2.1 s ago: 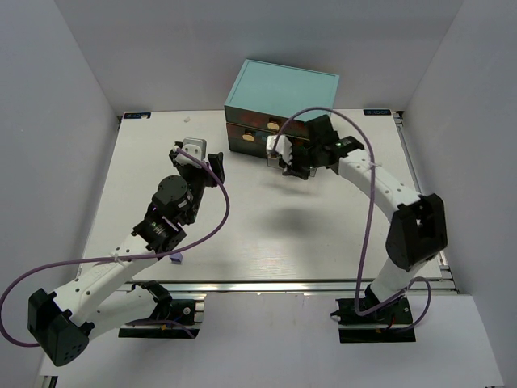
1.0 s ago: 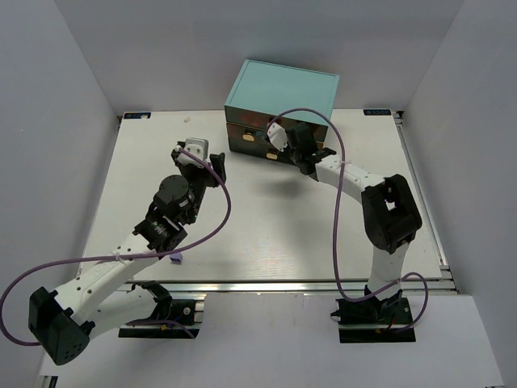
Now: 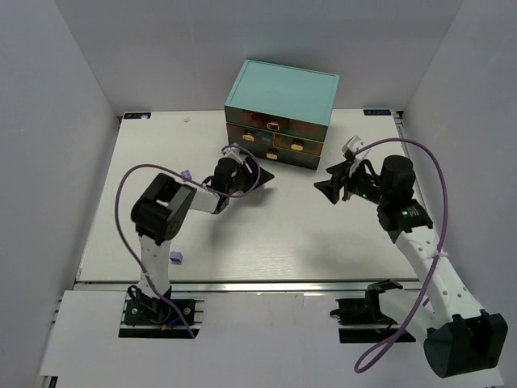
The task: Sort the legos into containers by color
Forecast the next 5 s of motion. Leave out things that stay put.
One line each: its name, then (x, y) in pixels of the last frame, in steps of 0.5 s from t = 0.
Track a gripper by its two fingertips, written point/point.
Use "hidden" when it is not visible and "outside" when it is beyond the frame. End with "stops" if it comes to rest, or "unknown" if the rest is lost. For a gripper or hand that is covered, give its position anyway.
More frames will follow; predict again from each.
wide clear drawer with gold handle: (273, 154) (273, 154) (273, 154) (273, 155) (268, 164) (265, 169) stops
purple square lego: (186, 175) hidden hidden hidden hidden (186, 175) hidden hidden hidden hidden (231, 151)
robot's left gripper: (264, 181)/(273, 175) (274, 157)/(281, 148) (272, 162)/(279, 153) (273, 158)/(276, 153) (263, 177)/(266, 172) (251, 180)/(261, 169) (208, 182)/(227, 168) (176, 184)/(195, 174) (178, 178)/(189, 172) (187, 173)/(196, 169) (224, 147)/(231, 144)
robot's right gripper: (314, 183)/(326, 169) (315, 187)/(327, 170) (315, 187)/(327, 170) (316, 186)/(327, 170) (316, 186)/(327, 170) (312, 197)/(324, 176) stops

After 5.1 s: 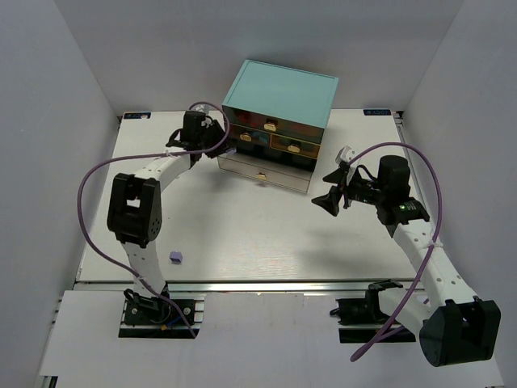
purple square lego: (231, 151) (236, 156) (241, 161) (242, 161) (242, 161) (242, 161) (242, 161) hidden hidden (242, 161) hidden
robot's left gripper: (228, 149)/(234, 145) (227, 141)/(240, 133) (184, 145)/(197, 143) (141, 163)/(160, 156) (129, 164)/(149, 157) (127, 164)/(147, 157) (125, 165)/(145, 157) (124, 166)/(145, 158) (130, 164)/(150, 157) stops
robot's right gripper: (312, 198)/(322, 179) (311, 201)/(321, 181) (272, 219)/(274, 204) (194, 231)/(200, 210) (173, 252)/(178, 232) (171, 262)/(175, 244) (180, 254)/(181, 247) (233, 185)/(236, 179) (268, 158)/(273, 153) (270, 159)/(276, 152) (266, 185)/(266, 185)

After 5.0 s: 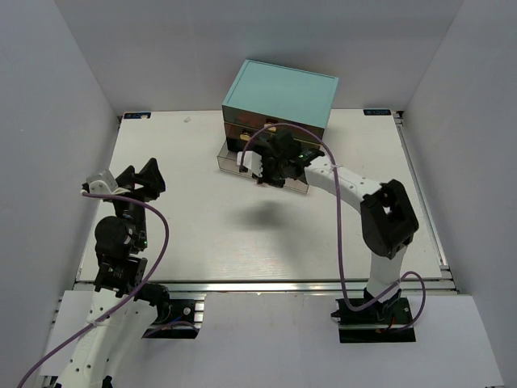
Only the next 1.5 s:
wide clear drawer with gold handle: (265, 169) (267, 162) (271, 155) (271, 155)
robot's left gripper: (132, 164)/(153, 157) (133, 164)/(154, 157) (134, 164)/(154, 157) (145, 160)/(172, 155)
robot's right gripper: (265, 181)/(265, 181) (281, 172)/(281, 172) (288, 161)/(288, 161) (271, 193)/(280, 172)

